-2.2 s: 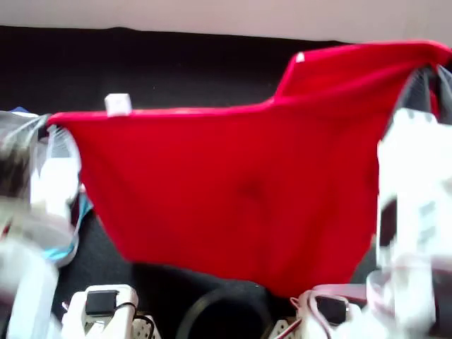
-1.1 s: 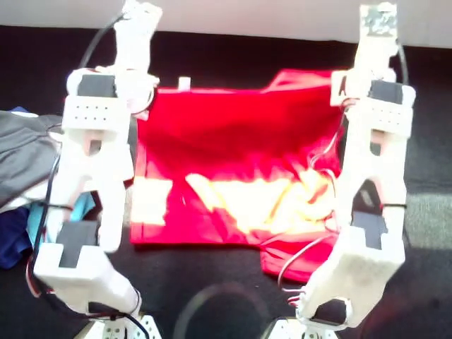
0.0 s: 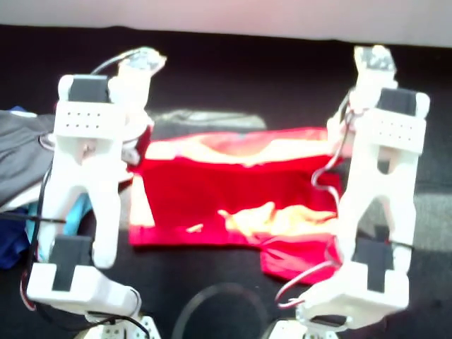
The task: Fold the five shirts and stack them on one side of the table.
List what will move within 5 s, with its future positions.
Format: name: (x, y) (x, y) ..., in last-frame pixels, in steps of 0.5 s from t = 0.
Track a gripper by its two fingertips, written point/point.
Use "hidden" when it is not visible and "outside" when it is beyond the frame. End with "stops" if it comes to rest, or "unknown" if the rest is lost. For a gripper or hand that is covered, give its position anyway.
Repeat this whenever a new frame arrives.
red shirt: (246, 192) (246, 202) (245, 203) (244, 205) (244, 206) (244, 206) (242, 198) (238, 187) stops
left gripper: (134, 160)/(140, 161) (126, 212)/(131, 213) (115, 207)/(127, 208) (104, 203)/(123, 202) (102, 194)/(126, 194) (125, 182)/(147, 186) (129, 165)/(149, 169) (123, 137)/(142, 140) (120, 131)/(140, 134) (118, 164)/(138, 168) (118, 187)/(137, 191)
right gripper: (340, 145)/(347, 147) (328, 219)/(334, 220) (329, 223)/(341, 225) (331, 227)/(348, 230) (330, 221)/(351, 226) (321, 204)/(341, 207) (314, 201)/(333, 201) (313, 190)/(332, 190) (316, 180)/(335, 181) (292, 204)/(311, 202) (287, 212)/(306, 208)

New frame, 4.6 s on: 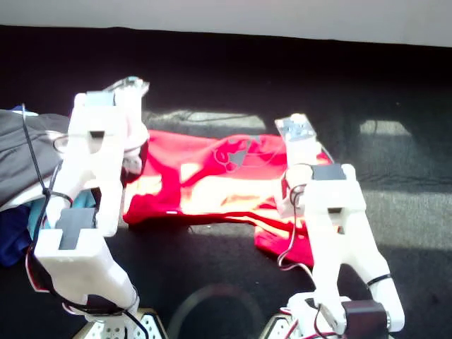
left gripper: (117, 172)/(137, 177) (118, 191)/(138, 195) (119, 198)/(138, 203) stops
right gripper: (286, 210)/(305, 208) (288, 212)/(307, 209) (287, 203)/(305, 200) (283, 215)/(298, 211) (280, 210)/(298, 205) (276, 225)/(292, 219) (275, 233)/(291, 227) (282, 228)/(298, 222) (275, 247)/(288, 241) (273, 253)/(288, 245) (273, 266)/(289, 257)

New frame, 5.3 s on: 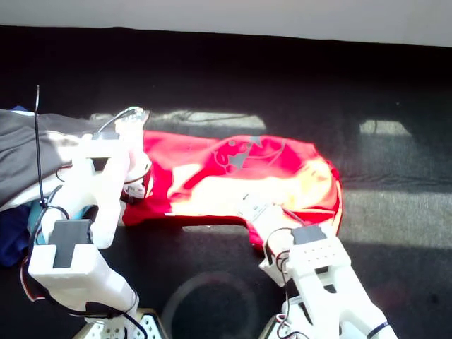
red shirt: (237, 185) (237, 185) (237, 185) (234, 182) (232, 178) stops
left gripper: (119, 198)/(138, 203) (119, 198)/(138, 203) (119, 198)/(138, 203) (119, 198)/(138, 203) (119, 198)/(138, 203) (119, 198)/(138, 203) (119, 198)/(138, 203) (119, 198)/(138, 203) (119, 198)/(138, 203) (114, 197)/(133, 201) (91, 191)/(110, 192)
right gripper: (273, 273)/(289, 264) (278, 269)/(291, 261) (289, 257)/(297, 252) (299, 216)/(305, 212) (302, 176)/(307, 173) (300, 148)/(307, 147) (283, 160)/(295, 157) (276, 175)/(294, 172) (293, 179)/(311, 177) (307, 184)/(326, 183) (314, 192)/(332, 192)

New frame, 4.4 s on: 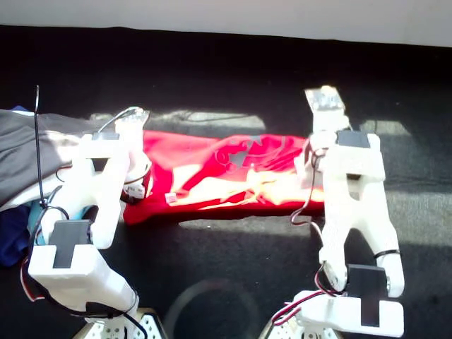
red shirt: (229, 178) (229, 178) (229, 178) (229, 178) (229, 178) (229, 178) (229, 178) (229, 178) (216, 178) (195, 178) (174, 179)
gray shirt: (39, 152) (38, 150) (37, 149) (32, 145) (27, 141) (21, 136) stops
white shirt: (71, 172) (71, 172) (71, 172) (57, 171) (44, 170) (30, 169) stops
turquoise shirt: (60, 220) (60, 220) (60, 220) (47, 217) (34, 214) (20, 211) stops
dark blue shirt: (28, 194) (28, 194) (28, 194) (28, 182) (28, 171) (28, 159) stops
left gripper: (119, 198)/(138, 203) (96, 192)/(115, 194) (73, 186)/(92, 185) (49, 174)/(68, 171) (26, 161)/(45, 157) (3, 148)/(21, 143) (52, 165)/(72, 162) (102, 182)/(124, 181) (110, 186)/(129, 186) (92, 180)/(104, 180) (73, 174)/(79, 174)
right gripper: (306, 182)/(324, 181) (313, 191)/(331, 190) (319, 199)/(338, 199) (319, 205)/(338, 206) (319, 211)/(338, 212) (319, 217)/(338, 219) (324, 218)/(342, 220) (329, 219)/(347, 222) (331, 224)/(349, 228) (332, 234)/(350, 239) (333, 243)/(350, 249)

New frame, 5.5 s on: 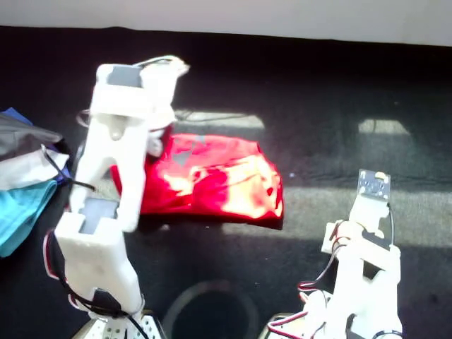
red shirt: (194, 173) (222, 176) (228, 175) (229, 178) (228, 180) stops
left gripper: (147, 158)/(153, 160) (230, 168)/(236, 171) (257, 174)/(263, 177) (250, 164)/(268, 176) (227, 157)/(245, 163) (245, 185)/(260, 194) (201, 185)/(215, 193) (166, 189)/(180, 195) (165, 205)/(179, 210) (164, 207)/(177, 214) (150, 195)/(165, 200)
right gripper: (329, 247)/(345, 254) (331, 246)/(347, 254) (331, 246)/(347, 254) (331, 246)/(347, 254) (331, 246)/(347, 254) (329, 237)/(346, 243) (319, 187)/(342, 190) (306, 149)/(332, 150) (275, 157)/(299, 156) (260, 153)/(282, 151) (254, 144)/(277, 141)

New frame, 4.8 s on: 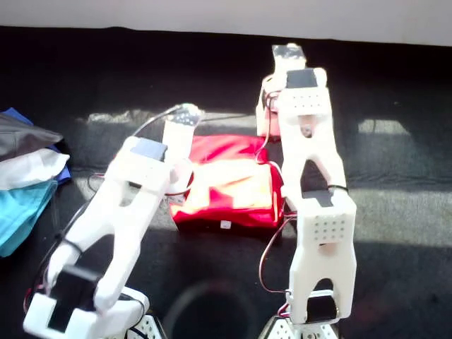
red shirt: (227, 183) (227, 183) (227, 183) (231, 184) (248, 180) (302, 163) (355, 146) (366, 142) stops
left gripper: (161, 198)/(175, 205) (134, 190)/(150, 192) (117, 194)/(133, 195) (112, 196)/(128, 196) (111, 196)/(127, 196) (109, 195)/(126, 196) (108, 195)/(124, 195) outside outside outside outside
right gripper: (266, 140)/(288, 138) (236, 150)/(261, 145) (229, 164)/(254, 159) (238, 172)/(249, 170) (261, 171)/(269, 169) (314, 160)/(322, 160) (368, 149)/(375, 152) (374, 134)/(386, 138) (368, 119)/(386, 123) (362, 103)/(386, 109) (356, 124)/(379, 130)

